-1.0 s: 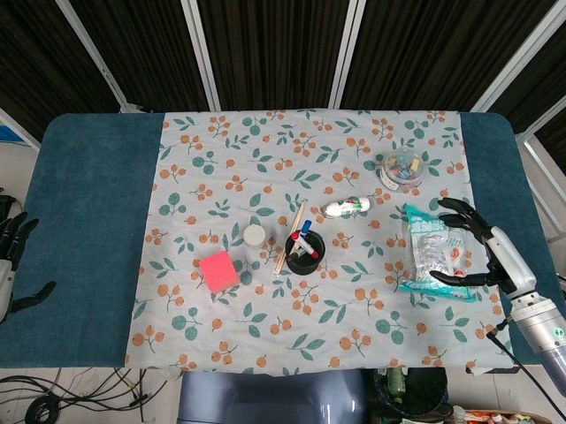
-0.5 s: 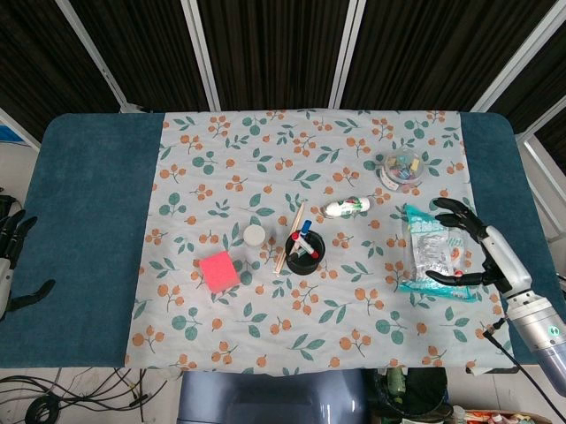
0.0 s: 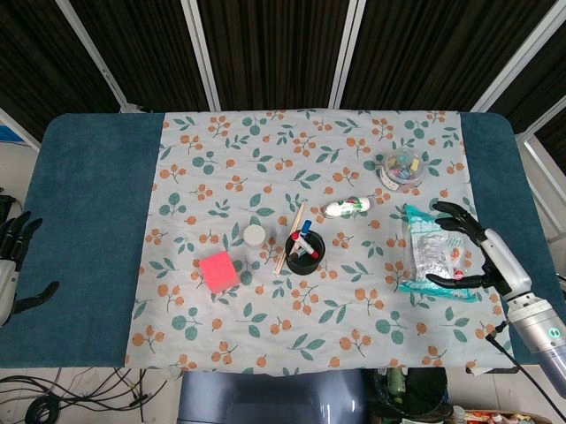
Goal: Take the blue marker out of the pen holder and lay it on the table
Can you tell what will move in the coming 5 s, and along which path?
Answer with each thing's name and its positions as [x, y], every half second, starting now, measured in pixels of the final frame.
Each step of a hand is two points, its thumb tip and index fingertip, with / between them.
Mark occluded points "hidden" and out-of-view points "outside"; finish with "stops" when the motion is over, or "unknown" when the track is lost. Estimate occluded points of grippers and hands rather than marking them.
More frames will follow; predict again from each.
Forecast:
blue marker: [299, 240] [299, 240] [299, 240] [299, 240] [299, 240] [299, 240] [299, 240] [300, 240] [300, 239] [297, 238] [302, 209]
left robot hand: [58, 284]/[42, 220] [56, 282]/[38, 219] [57, 282]/[38, 218] [57, 280]/[38, 216] [56, 279]/[37, 216] [54, 278]/[34, 214] stops
right robot hand: [426, 276]/[433, 206] [414, 264]/[417, 204] [379, 243]/[380, 205] [337, 236]/[340, 211] [314, 238]/[312, 216] [304, 236]/[303, 220] [306, 235]/[306, 219] [308, 234]/[309, 220] [308, 233]/[309, 219] [303, 231]/[306, 217] [310, 197]/[318, 189]

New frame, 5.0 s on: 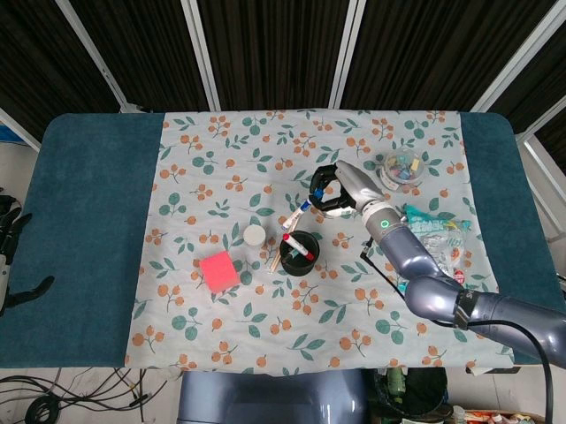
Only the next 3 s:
blue marker: [302, 209] [338, 201] [363, 225] [366, 239] [355, 235] [347, 234] [347, 234]
right robot hand: [310, 197]/[318, 189] [349, 192]/[357, 185] [371, 215]/[378, 208] [371, 229]/[378, 221] [352, 231]/[358, 193] [361, 223]/[371, 160] [388, 233]/[401, 164]

